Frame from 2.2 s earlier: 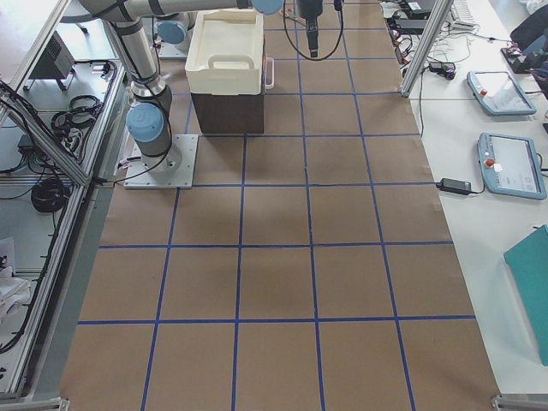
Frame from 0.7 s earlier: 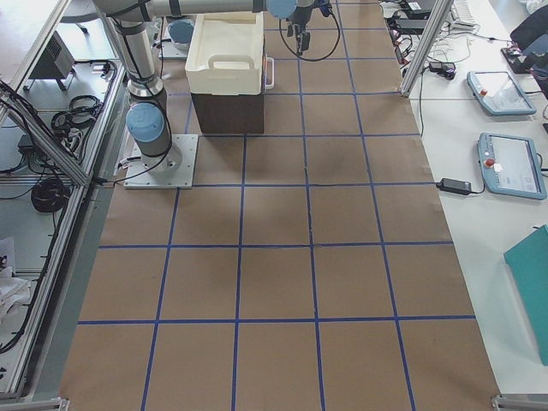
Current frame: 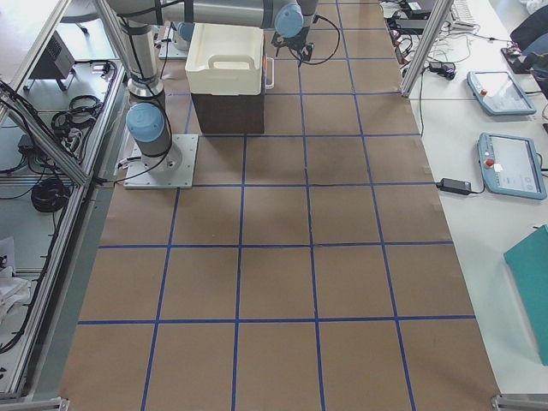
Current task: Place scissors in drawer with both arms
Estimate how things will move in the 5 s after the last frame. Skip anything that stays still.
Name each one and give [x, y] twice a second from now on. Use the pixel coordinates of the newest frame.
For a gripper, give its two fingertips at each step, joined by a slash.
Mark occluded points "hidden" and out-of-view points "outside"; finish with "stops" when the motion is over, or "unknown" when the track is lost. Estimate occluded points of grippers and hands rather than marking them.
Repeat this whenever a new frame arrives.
wooden drawer with white handle: [241, 76] [241, 76] [241, 76] [241, 76] [241, 76] [241, 76] [243, 76] [248, 76] [252, 76] [260, 77] [270, 77]
robot's left gripper: outside outside/[289, 1] [299, 5]/[291, 11] [298, 12]/[289, 18] [298, 14]/[289, 20] [298, 16]/[290, 20] [296, 18]/[292, 20] [296, 18]/[292, 20] [299, 12]/[296, 14] [304, 8]/[300, 10] [307, 6]/[302, 8]
robot's right gripper: [278, 58]/[299, 67] [278, 70]/[299, 75] [275, 71]/[295, 74] [273, 72]/[293, 76] [270, 73]/[290, 79] [270, 76]/[288, 82] [271, 80]/[284, 85] [274, 82]/[284, 85] [281, 80]/[288, 82] [291, 78]/[298, 80] [298, 78]/[305, 79]

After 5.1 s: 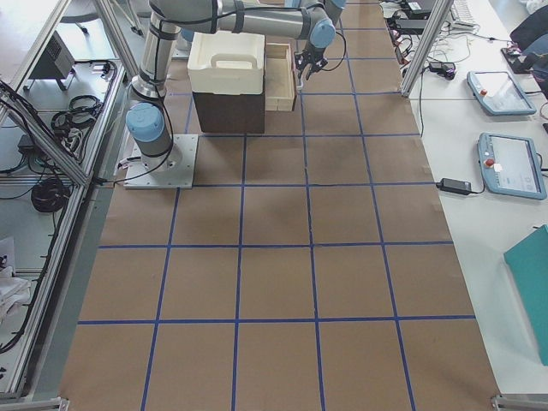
wooden drawer with white handle: [271, 77] [278, 78] [283, 78] [286, 79] stops
robot's left gripper: [307, 6]/[303, 8] [309, 2]/[304, 4] outside outside outside [305, 3]/[299, 5] [301, 15]/[295, 16] [294, 35]/[287, 35] [291, 53]/[283, 53] [289, 58]/[282, 58] [291, 62]/[284, 62]
robot's right gripper: [299, 78]/[306, 80] [307, 79]/[314, 80] [313, 81]/[320, 82] [317, 81]/[324, 82] [318, 82]/[325, 83] [318, 67]/[334, 69] [311, 42]/[336, 46] [293, 33]/[312, 45] [289, 28]/[297, 44] [289, 34]/[291, 50] [287, 34]/[288, 51]

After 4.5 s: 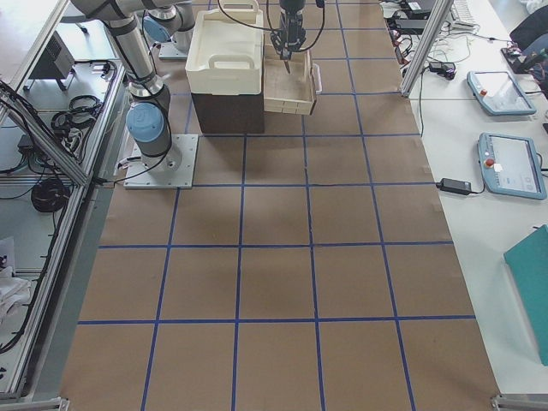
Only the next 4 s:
orange-handled scissors: [285, 57] [286, 60] [287, 66] [288, 73] stops
robot's left gripper: [289, 59]/[282, 59] [291, 62]/[283, 62] [290, 64]/[283, 64] [292, 62]/[281, 62] [300, 35]/[286, 37] outside outside outside outside

